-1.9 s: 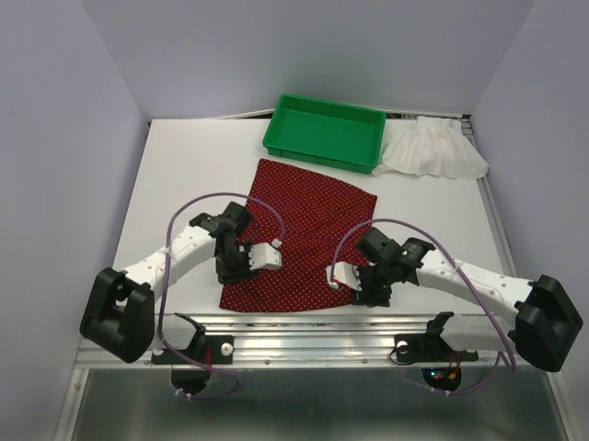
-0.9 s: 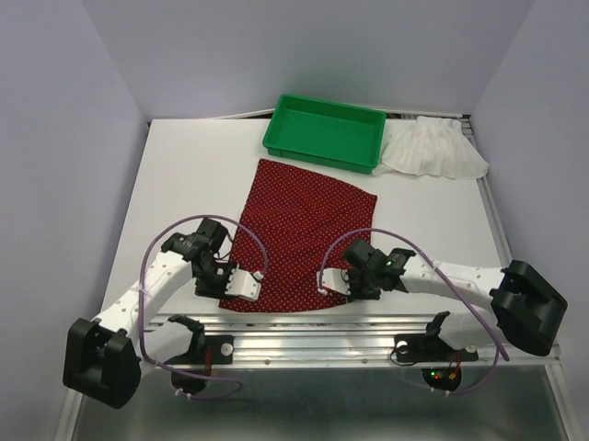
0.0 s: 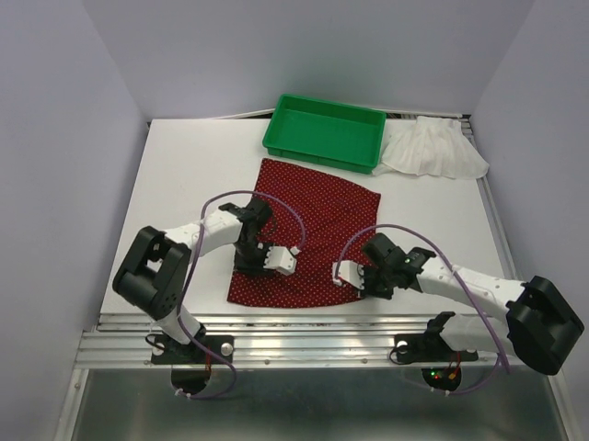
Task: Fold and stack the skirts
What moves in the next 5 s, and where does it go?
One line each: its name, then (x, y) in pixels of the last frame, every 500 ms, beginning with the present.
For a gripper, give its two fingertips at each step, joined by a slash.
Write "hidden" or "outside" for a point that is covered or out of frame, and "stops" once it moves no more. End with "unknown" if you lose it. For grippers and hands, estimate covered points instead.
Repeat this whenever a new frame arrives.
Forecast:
red polka-dot skirt: (304, 239) (317, 233) (318, 236) (318, 236) (318, 236) (321, 242) (322, 241) (318, 247) (315, 250) (315, 245) (313, 237)
robot's left gripper: (255, 267)/(252, 276) (265, 246)/(261, 259) (248, 287)/(241, 301) (247, 296)/(241, 308) (249, 297)/(249, 297) (245, 281)/(245, 281) (232, 263)/(232, 263) (245, 236)/(245, 236) (247, 210)/(247, 210) (256, 199)/(256, 199) (257, 194)/(257, 194)
robot's right gripper: (371, 293)/(371, 293) (381, 292)/(381, 291) (376, 288)/(376, 288) (377, 290)/(377, 290) (377, 289)/(377, 288) (391, 286)/(391, 285) (400, 280)/(400, 280) (394, 285)/(394, 285) (393, 256)/(393, 256) (391, 250)/(391, 249) (388, 242)/(390, 233)

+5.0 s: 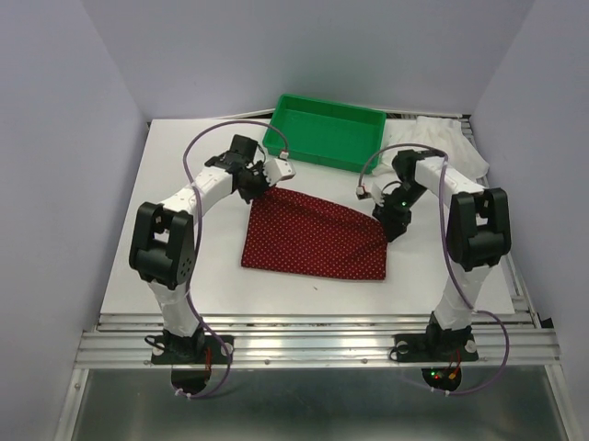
red polka-dot skirt: (313, 237) (311, 237) (309, 238) (306, 238) (295, 232) (291, 230) (290, 231) (284, 232) stops
robot's left gripper: (258, 194)/(258, 194) (245, 168)/(260, 187) (243, 209)/(252, 220) (255, 215)/(258, 218) (261, 173)/(268, 182) (269, 177)/(278, 187) (268, 240)/(272, 246) (291, 207)/(301, 222) (299, 257)/(312, 272) (304, 268)/(308, 272) (307, 272)/(307, 272)
robot's right gripper: (389, 242)/(390, 234) (387, 208)/(394, 195) (367, 215)/(374, 211) (368, 255)/(369, 254) (321, 271)/(329, 269) (325, 241)/(331, 240) (321, 263)/(325, 263) (321, 253)/(325, 256) (323, 275)/(325, 276) (316, 272)/(321, 276) (318, 275)/(325, 280)

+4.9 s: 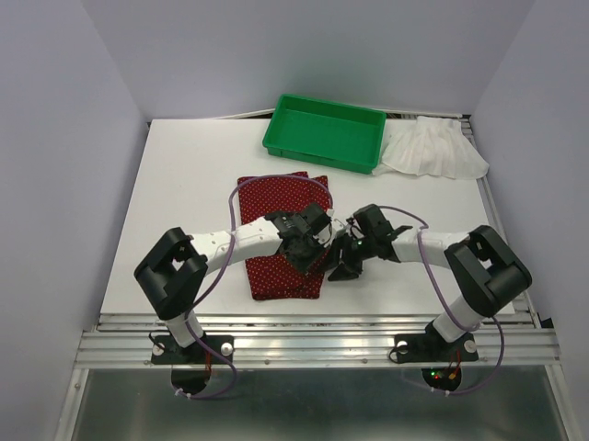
robot's left gripper: (307, 272)/(307, 272) (308, 270)/(308, 270) (319, 266)/(319, 266) (319, 275)/(321, 276) (318, 211)/(331, 220) (303, 195)/(312, 198) (308, 191)/(318, 193) (313, 195)/(313, 195) (317, 191)/(317, 191) (328, 192)/(328, 192) (331, 193)/(331, 193)
robot's right gripper: (316, 271)/(326, 278) (315, 274)/(315, 274) (315, 274)/(315, 274) (319, 276)/(325, 280) (341, 213)/(347, 216) (328, 189)/(328, 189) (324, 198)/(324, 198) stops

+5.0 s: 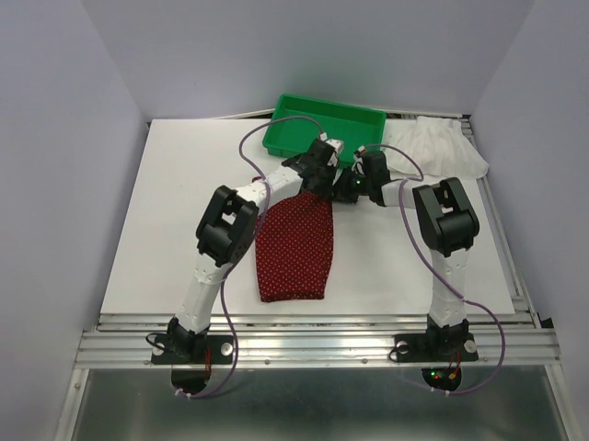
robot's left gripper: (331, 193)/(331, 193) (332, 194)/(332, 194) (331, 200)/(331, 200) (335, 191)/(335, 191) (336, 192)/(343, 194) (311, 197)/(323, 203) (318, 276)/(325, 286) (322, 283)/(322, 283) (315, 241)/(328, 255) (277, 189)/(289, 192) (272, 186)/(284, 189)
robot's right gripper: (323, 197)/(324, 197) (329, 198)/(331, 199) (333, 194)/(338, 197) (334, 206)/(335, 206) (333, 205)/(334, 206) (334, 205)/(334, 205) (335, 204)/(335, 204) (335, 204)/(335, 204) (332, 200)/(341, 203) (343, 190)/(351, 191) (337, 182)/(347, 190)

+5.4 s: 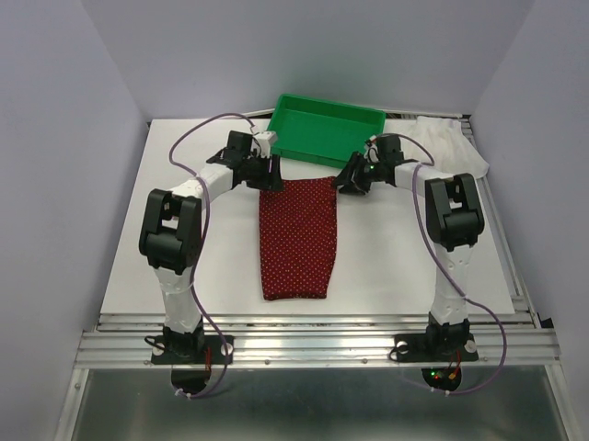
robot's left gripper: (271, 185)/(284, 187) (263, 159)/(279, 165) (268, 178)/(277, 183) (274, 178)/(274, 178) (266, 177)/(266, 177) (253, 163)/(271, 172) (238, 141)/(259, 161) (289, 282)/(289, 306) (294, 287)/(294, 305) (298, 293)/(298, 293) (305, 295)/(305, 295)
robot's right gripper: (331, 184)/(338, 190) (329, 182)/(335, 187) (326, 182)/(331, 186) (327, 184)/(327, 184) (325, 182)/(325, 182) (321, 175)/(334, 180) (303, 182)/(317, 181) (301, 259)/(310, 259) stops

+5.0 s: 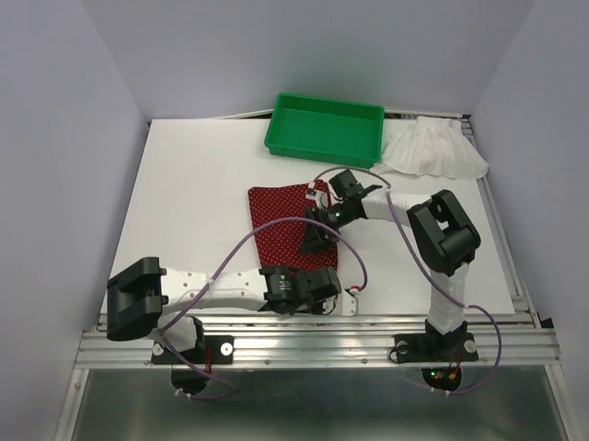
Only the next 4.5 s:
red polka-dot skirt: (294, 243) (299, 255) (298, 254) (296, 246) (294, 240) (291, 241) stops
robot's left gripper: (306, 297)/(306, 297) (310, 310)/(310, 310) (312, 261)/(312, 261) (297, 222)/(297, 222) (296, 213)/(296, 213) (265, 162)/(272, 184) (252, 185)/(270, 201) (263, 216)/(280, 226) (269, 217)/(278, 222) (262, 212)/(262, 212)
robot's right gripper: (301, 251)/(310, 251) (295, 211)/(305, 211) (294, 225)/(299, 224) (295, 231)/(299, 230) (295, 231)/(299, 230) (295, 231)/(299, 230) (296, 220)/(305, 218) (297, 202)/(310, 200) (298, 216)/(305, 215) (309, 220)/(309, 220)

